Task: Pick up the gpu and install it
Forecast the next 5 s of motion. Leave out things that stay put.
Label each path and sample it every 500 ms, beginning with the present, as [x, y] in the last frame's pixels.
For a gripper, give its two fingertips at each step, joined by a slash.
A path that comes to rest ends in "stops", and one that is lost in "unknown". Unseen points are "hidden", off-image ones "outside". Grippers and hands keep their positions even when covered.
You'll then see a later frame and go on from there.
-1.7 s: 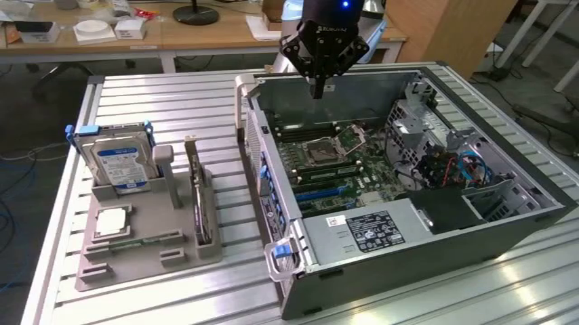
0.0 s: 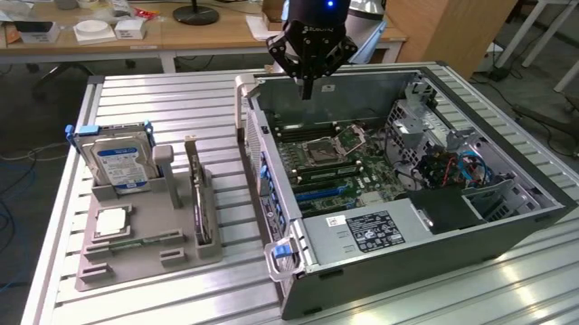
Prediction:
gripper: [304, 98]/[304, 98] [302, 98]/[302, 98] [299, 98]/[299, 98] [297, 98]/[297, 98] [295, 98]/[295, 98] [293, 99]/[292, 99] [290, 99]/[290, 99] [288, 99]/[288, 99] [285, 99]/[285, 99] [282, 100]/[282, 100] [279, 100]/[279, 100]

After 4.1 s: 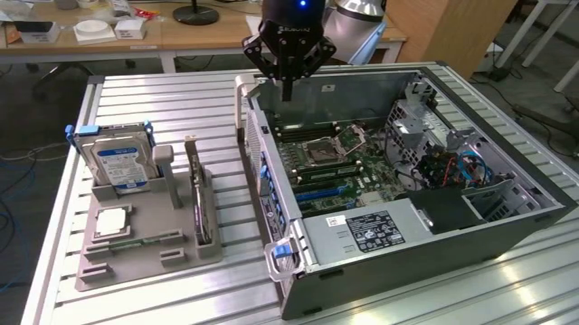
gripper: [284, 99]/[284, 99] [282, 100]/[282, 100] [279, 100]/[279, 100] [276, 100]/[276, 100] [273, 100]/[273, 100] [270, 101]/[270, 101] [267, 101]/[267, 101] [264, 101]/[264, 101] [260, 102]/[260, 102] [257, 102]/[257, 102] [253, 102]/[253, 102]

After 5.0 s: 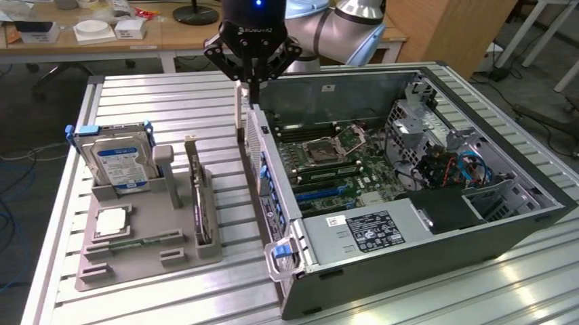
gripper: [253, 102]/[253, 102] [250, 102]/[250, 102] [248, 103]/[248, 103] [245, 103]/[245, 103] [243, 103]/[243, 103] [240, 104]/[240, 104] [236, 104]/[236, 104] [233, 104]/[233, 104] [229, 105]/[229, 105] [226, 105]/[226, 105] [222, 105]/[222, 105]

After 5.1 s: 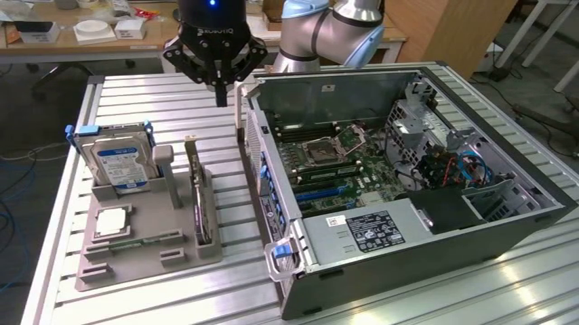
gripper: [222, 105]/[222, 105] [218, 106]/[218, 106] [214, 106]/[214, 106] [211, 107]/[210, 107] [207, 107]/[207, 107] [203, 107]/[203, 107] [199, 108]/[199, 108] [195, 108]/[195, 108] [191, 109]/[191, 109] [187, 109]/[187, 109] [183, 109]/[183, 109]

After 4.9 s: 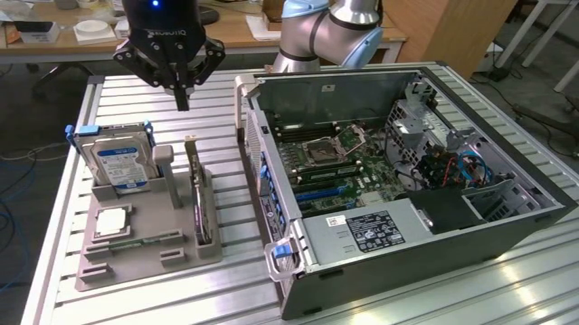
gripper: [184, 109]/[184, 109] [182, 110]/[182, 110] [182, 110]/[182, 110] [182, 110]/[182, 110] [183, 110]/[181, 110] [191, 109]/[172, 110] [195, 108]/[167, 110] stops

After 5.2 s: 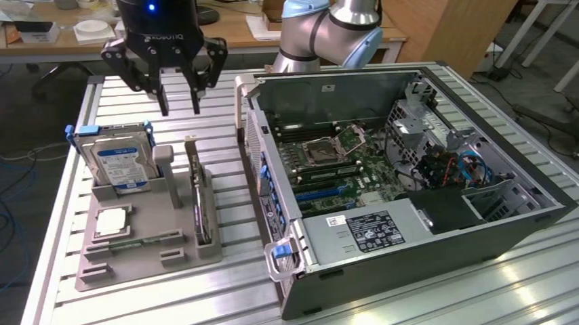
gripper: [196, 113]/[168, 114] [196, 114]/[168, 116] [196, 115]/[168, 117] [197, 118]/[168, 119] [197, 120]/[168, 122] [197, 122]/[169, 123] [197, 124]/[169, 125] [198, 125]/[169, 127] stops

